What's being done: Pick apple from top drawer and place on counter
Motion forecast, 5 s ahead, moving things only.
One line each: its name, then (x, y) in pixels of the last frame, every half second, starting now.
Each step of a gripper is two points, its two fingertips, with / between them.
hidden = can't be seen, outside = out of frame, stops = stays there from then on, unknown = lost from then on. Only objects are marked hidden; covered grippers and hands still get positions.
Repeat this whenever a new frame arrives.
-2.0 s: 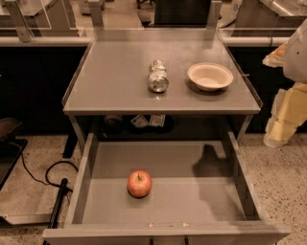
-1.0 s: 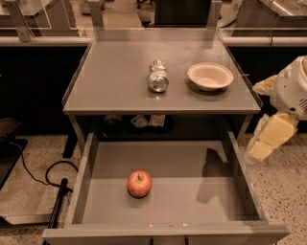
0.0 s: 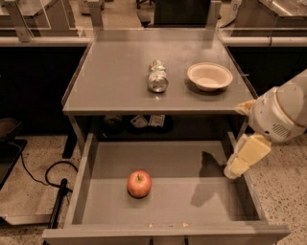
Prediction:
robot gripper: (228, 175)/(235, 109) (211, 184)/(217, 120) (202, 188)/(207, 125) (196, 193)/(201, 131) (188, 200)/(193, 139) (182, 205)/(188, 144) (181, 202)/(189, 141) (174, 200)/(183, 142) (171, 200)/(178, 144) (163, 200)/(170, 148) (159, 201)/(166, 150)

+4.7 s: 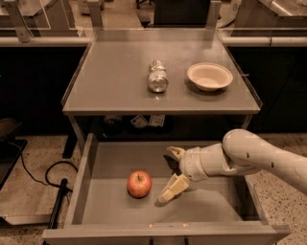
robot gripper: (161, 201)/(167, 149) (159, 202)/(166, 150) (154, 204)/(162, 151) (148, 206)/(156, 152) (144, 207)/(153, 155) (143, 209)/(151, 157) (140, 209)/(149, 155) (138, 209)/(147, 154) (138, 214)/(149, 159) (138, 217)/(149, 162) (135, 215)/(145, 160)

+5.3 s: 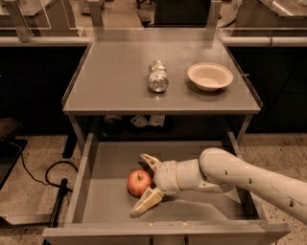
red apple: (139, 183) (139, 183) (139, 183) (139, 183) (139, 183) (138, 182) (137, 181) (136, 180) (134, 176) (131, 172) (128, 165)
robot gripper: (132, 213)/(141, 156) (134, 215)/(143, 158) (134, 213)/(144, 158) (132, 211)/(142, 156) (128, 211)/(138, 153) (127, 203)/(135, 159) (126, 196)/(132, 165) (125, 193)/(131, 165) (122, 189)/(128, 161) (119, 186)/(126, 157) (116, 180)/(122, 150)

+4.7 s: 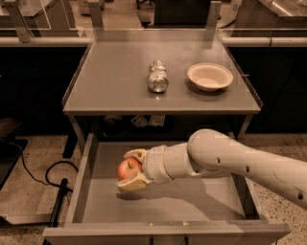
red apple: (130, 171) (127, 163) (124, 154) (122, 143) (120, 127) (116, 106) (111, 91) (108, 89) (109, 87) (110, 83) (109, 83)
robot gripper: (118, 185)/(125, 156) (114, 177)/(121, 148) (111, 169)/(118, 139) (107, 157)/(115, 128) (106, 141)/(113, 112) (102, 119)/(110, 90) (97, 103)/(104, 76) (95, 99)/(101, 75) (96, 96)/(103, 74) (97, 92)/(104, 71) (96, 90)/(103, 70)

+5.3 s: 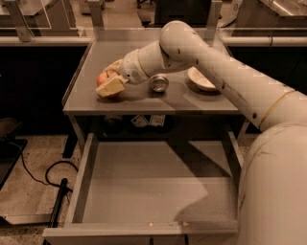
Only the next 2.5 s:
robot gripper: (96, 90)/(104, 71) (96, 91)/(103, 72) (96, 91)/(103, 72) (96, 91)/(103, 72) (97, 97)/(107, 67) (99, 103)/(112, 63)

